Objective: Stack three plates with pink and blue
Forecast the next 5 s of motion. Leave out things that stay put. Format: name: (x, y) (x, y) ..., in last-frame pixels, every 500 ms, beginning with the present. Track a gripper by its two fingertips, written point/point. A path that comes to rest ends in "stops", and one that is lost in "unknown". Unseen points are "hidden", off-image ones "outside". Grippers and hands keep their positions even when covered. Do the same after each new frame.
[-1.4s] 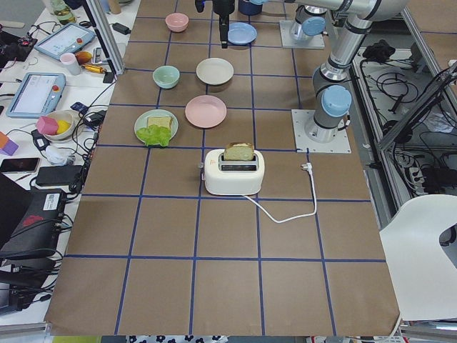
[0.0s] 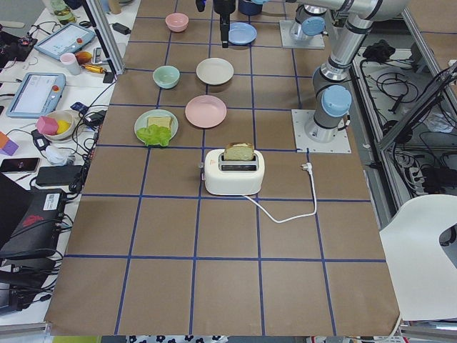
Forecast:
pink plate: (206, 111) (206, 111) (206, 111) (206, 111) (206, 111) (205, 111) (204, 110) (203, 109) (203, 91) (205, 77) (211, 72)
blue plate: (240, 33) (240, 33) (240, 33) (240, 33) (240, 33) (240, 33) (240, 33) (240, 33) (240, 33) (238, 31) (233, 27)
left gripper: (225, 48)/(225, 45) (223, 52)/(223, 48) (220, 55)/(220, 52) (216, 68)/(216, 64) (211, 90)/(211, 86) (207, 100)/(207, 96) (206, 98)/(206, 95) (204, 96)/(204, 94) (204, 76)/(204, 74) (205, 62)/(205, 60) (211, 58)/(211, 56)
right gripper: outside outside outside outside (218, 10)/(218, 7) (222, 13)/(222, 10) (229, 19)/(229, 16) (236, 25)/(236, 22) (237, 25)/(237, 22) (235, 23)/(235, 20) (231, 18)/(231, 16)

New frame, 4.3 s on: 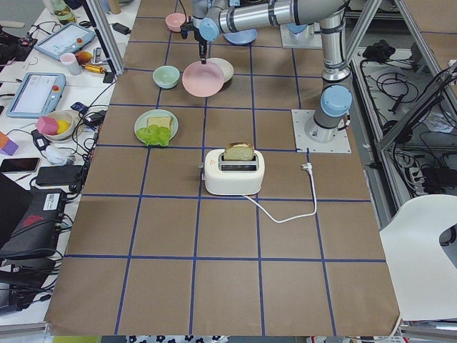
pink plate: (203, 79) (209, 73) (214, 68) stops
blue plate: (240, 33) (234, 28) (229, 24) (223, 25) (218, 33) (213, 42) (212, 49) (213, 57) (214, 63) (215, 66) (215, 68)
left gripper: (204, 64)/(204, 61) (209, 59)/(209, 57) (214, 55)/(214, 53) (214, 54)/(214, 51) (211, 51)/(211, 48) (207, 48)/(207, 45) (210, 48)/(210, 45) (214, 50)/(214, 46) (218, 51)/(218, 47) stops
right gripper: (237, 24)/(237, 22) (232, 19)/(232, 17) (227, 15)/(227, 13) (223, 15)/(223, 13) (220, 23)/(220, 21) (217, 31)/(217, 28) (218, 38)/(218, 35) (219, 44)/(219, 42) (219, 48)/(219, 46) (211, 38)/(211, 36) (203, 28)/(203, 25)

